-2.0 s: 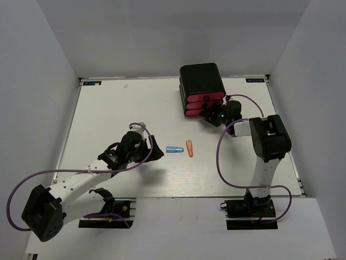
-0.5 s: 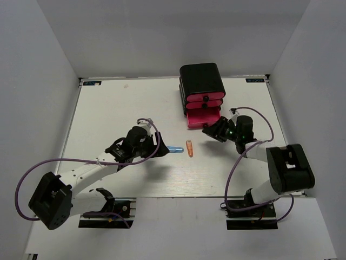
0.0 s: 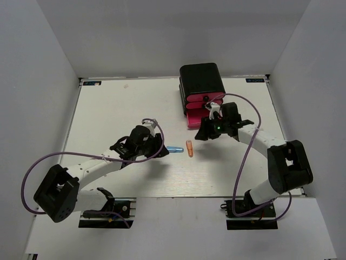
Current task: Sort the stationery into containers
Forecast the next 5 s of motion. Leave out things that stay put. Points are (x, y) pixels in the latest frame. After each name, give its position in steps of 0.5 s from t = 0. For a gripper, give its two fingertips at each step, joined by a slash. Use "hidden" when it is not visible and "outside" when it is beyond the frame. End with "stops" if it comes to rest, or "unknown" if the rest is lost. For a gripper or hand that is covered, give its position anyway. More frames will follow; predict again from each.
orange translucent stationery piece: (190, 148) (190, 148) (190, 148) (193, 146) hidden hidden (198, 120) stops
robot's left gripper: (162, 152)/(169, 152) (160, 150)/(170, 150) (159, 151)/(169, 150) (160, 151)/(171, 150) (167, 150)/(177, 146) (169, 154)/(179, 148) (169, 156)/(180, 149) (170, 154)/(183, 145) (169, 156)/(180, 146) (174, 154)/(180, 147) (172, 156)/(180, 148)
robot's right gripper: (195, 138)/(201, 136) (188, 151)/(197, 147) (184, 148)/(191, 144) (190, 149)/(193, 146) (189, 130)/(191, 126) (197, 113)/(198, 108) (196, 115)/(197, 109) (198, 116)/(199, 109) (204, 125)/(207, 118) (207, 133)/(211, 125) (209, 134)/(213, 127)

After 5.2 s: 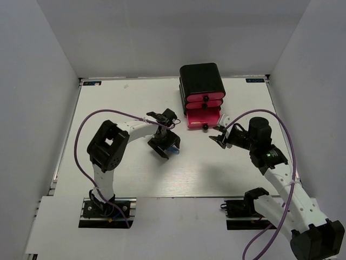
blue translucent stationery piece: (172, 149) (173, 146) (175, 142) (190, 123) (201, 112) (202, 115) (203, 117) (203, 117) (203, 117) (203, 117) hidden
robot's left gripper: (167, 158)/(177, 148) (166, 156)/(173, 150) (172, 145)/(175, 143) (196, 112)/(200, 109) (200, 113)/(203, 109) (198, 115)/(203, 110) (175, 131)/(185, 125) (146, 149)/(157, 142) (139, 148)/(150, 141) stops
robot's right gripper: (209, 136)/(213, 128) (210, 137)/(214, 129) (212, 139)/(217, 130) (221, 130)/(221, 130) (224, 131)/(224, 131) (223, 133)/(224, 132) (211, 144)/(219, 137) (200, 137)/(208, 136) (202, 129)/(210, 131) (204, 126)/(208, 127) (203, 121)/(207, 122)

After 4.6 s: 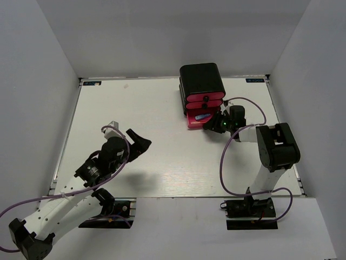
pink drawer with black knob: (204, 118) (202, 113) (201, 109) (199, 108) (198, 108) (198, 108) (198, 108) (198, 108) (198, 106) stops
robot's left gripper: (138, 149)/(150, 141) (138, 149)/(150, 141) (138, 149)/(150, 141) (139, 149)/(151, 141) (140, 149)/(152, 141) (141, 148)/(153, 140) (142, 150)/(154, 143) (141, 152)/(153, 145) (142, 154)/(155, 147) (142, 154)/(155, 147) (144, 148)/(158, 142)
robot's right gripper: (204, 125)/(208, 127) (203, 120)/(206, 122) (201, 114)/(204, 116) (199, 112)/(202, 114) (198, 112)/(202, 115) (201, 120)/(207, 125) (208, 127)/(216, 129) (206, 119)/(208, 120) (210, 111)/(210, 111) (210, 110)/(210, 110) (213, 114)/(225, 113)

